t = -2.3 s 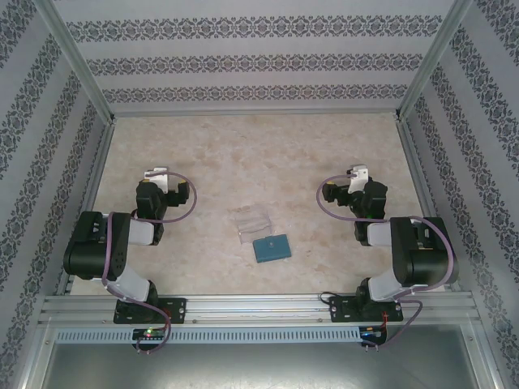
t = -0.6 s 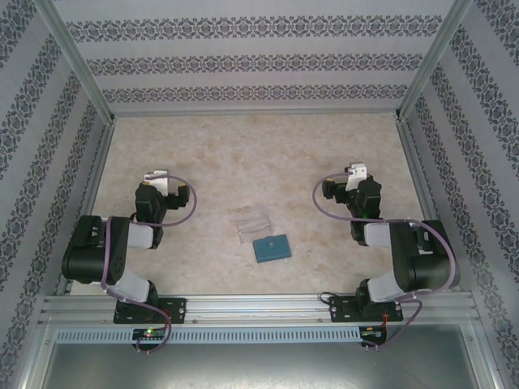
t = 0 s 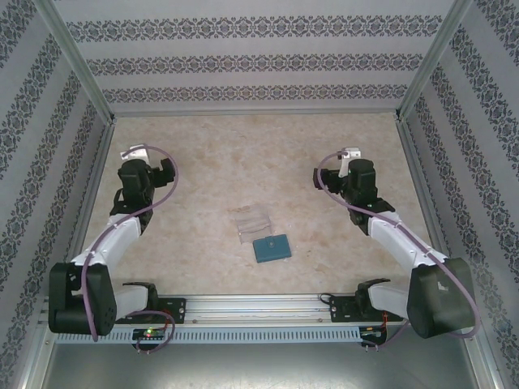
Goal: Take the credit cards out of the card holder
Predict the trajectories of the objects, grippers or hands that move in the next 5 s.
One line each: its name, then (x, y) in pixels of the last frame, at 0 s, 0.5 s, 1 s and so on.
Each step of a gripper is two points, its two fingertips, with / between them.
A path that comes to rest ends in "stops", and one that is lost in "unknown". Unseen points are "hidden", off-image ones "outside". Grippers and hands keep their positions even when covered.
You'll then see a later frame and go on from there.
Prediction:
clear acrylic card stand: (253, 224) (253, 224) (253, 224) (253, 224) (253, 224) (253, 224) (252, 217) (254, 203) (262, 178) stops
robot's left gripper: (135, 166)/(165, 160) (139, 177)/(168, 168) (140, 191)/(170, 184) (137, 192)/(168, 185) (136, 193)/(166, 187) stops
robot's right gripper: (320, 169)/(346, 169) (294, 185)/(312, 186) (271, 197)/(283, 196) (263, 204)/(272, 203) (263, 209)/(270, 208) (264, 212)/(268, 211) (266, 212)/(267, 212) (271, 191)/(272, 191) (279, 170)/(280, 170) stops

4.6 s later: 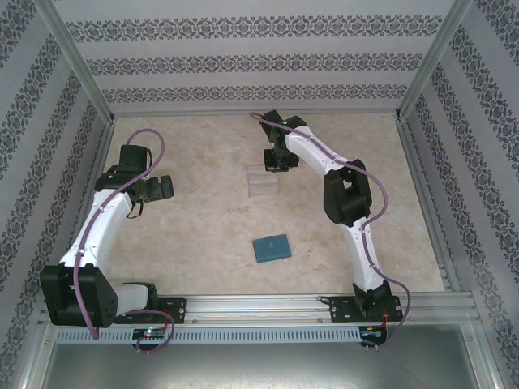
teal card holder: (272, 248) (272, 248) (272, 248) (272, 248) (272, 248) (272, 248) (272, 248) (272, 248) (272, 232) (271, 219) (263, 223)
robot's left gripper: (134, 194)/(165, 189) (135, 195)/(165, 190) (135, 195)/(166, 190) (135, 195)/(166, 190) (137, 195)/(167, 190) (143, 197)/(173, 191) (145, 197)/(175, 191) (145, 197)/(175, 191) (144, 197)/(174, 192) (141, 199)/(171, 194) (140, 200)/(170, 195)
robot's right gripper: (278, 171)/(279, 171) (277, 171)/(282, 170) (279, 168)/(286, 168) (273, 197)/(291, 202) (268, 216)/(287, 239) (264, 231)/(278, 257) (266, 235)/(277, 260) (267, 240)/(276, 260) (273, 234)/(288, 247) (263, 215)/(282, 217) (255, 225)/(274, 224)

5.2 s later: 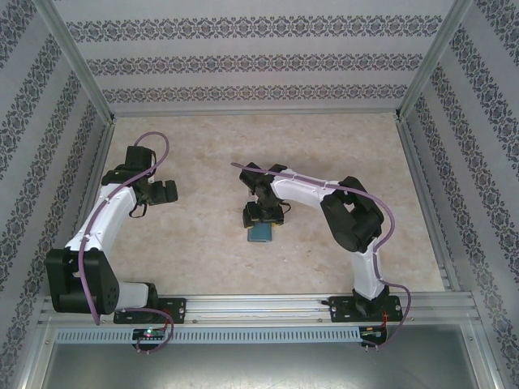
robot's left gripper: (140, 200)/(170, 195) (144, 200)/(174, 195) (187, 194)/(215, 192) (231, 209)/(249, 207) (247, 216)/(255, 214) (252, 226)/(257, 225) (250, 226)/(257, 226) (246, 227)/(256, 227) (247, 227)/(254, 227) (251, 227)/(253, 227) (247, 227)/(247, 227)
robot's right gripper: (251, 227)/(270, 225) (248, 226)/(270, 225) (256, 213)/(275, 215) (263, 214)/(272, 217) (263, 219)/(268, 221) (261, 221)/(264, 223) stops

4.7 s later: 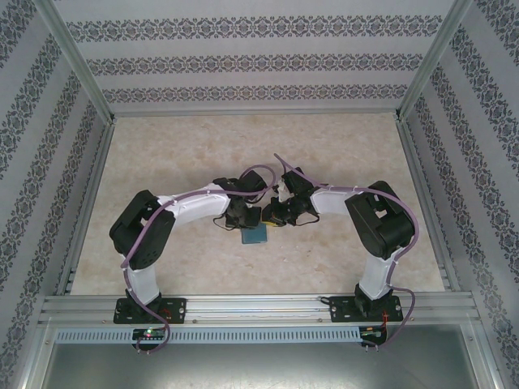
robot's left gripper: (250, 227)/(250, 227) (246, 227)/(247, 227) (247, 228)/(248, 228) (246, 227)/(252, 228) (250, 222)/(262, 223) (248, 225)/(258, 226) (249, 225)/(255, 226) (247, 224)/(250, 224) (237, 228)/(239, 228) (236, 237)/(237, 236) (239, 237)/(240, 237)
robot's right gripper: (262, 221)/(263, 222) (261, 221)/(266, 223) (260, 216)/(268, 220) (261, 215)/(266, 218) (261, 215)/(265, 217) (261, 215)/(264, 217) (262, 215)/(264, 217) (263, 216)/(265, 217) (268, 212)/(272, 213) (259, 209)/(277, 208) (248, 217)/(274, 214)

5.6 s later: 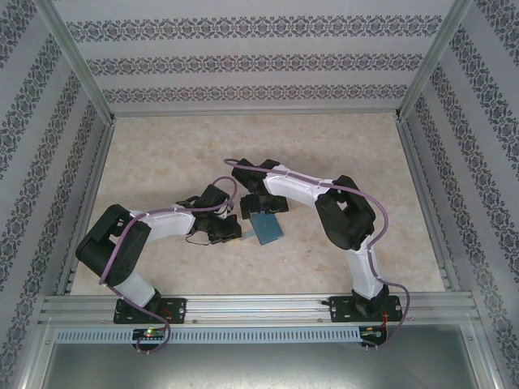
teal card holder: (266, 227) (267, 227) (268, 227) (270, 228) (258, 229) (252, 227) (253, 228) (255, 228) (257, 229) (258, 226) (257, 224)
black credit card: hidden (268, 227) (268, 227) (269, 227) (257, 228) (250, 226) stops
robot's left gripper: (239, 237)/(240, 236) (239, 237)/(240, 236) (239, 237)/(240, 236) (239, 237)/(240, 236) (224, 234)/(226, 233) (219, 219)/(224, 218) (237, 225)/(240, 224) stops
robot's right gripper: (252, 215)/(278, 211) (254, 214)/(280, 209) (266, 208)/(284, 205) (281, 213)/(285, 212) (269, 216)/(271, 216) (266, 217)/(267, 217) (264, 215)/(266, 216) (267, 216)/(292, 216) (279, 227)/(306, 222) (283, 216)/(309, 212) (275, 210)/(299, 207)

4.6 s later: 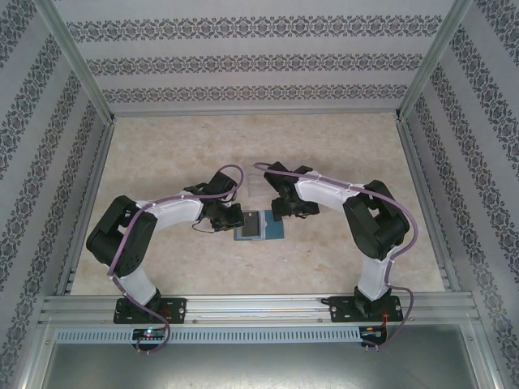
robot's right gripper: (283, 216)/(308, 212) (271, 209)/(293, 207) (254, 216)/(264, 218) (261, 222)/(267, 225) (253, 216)/(259, 219) (251, 218)/(256, 221) (254, 219)/(260, 222) (258, 218)/(264, 221) stops

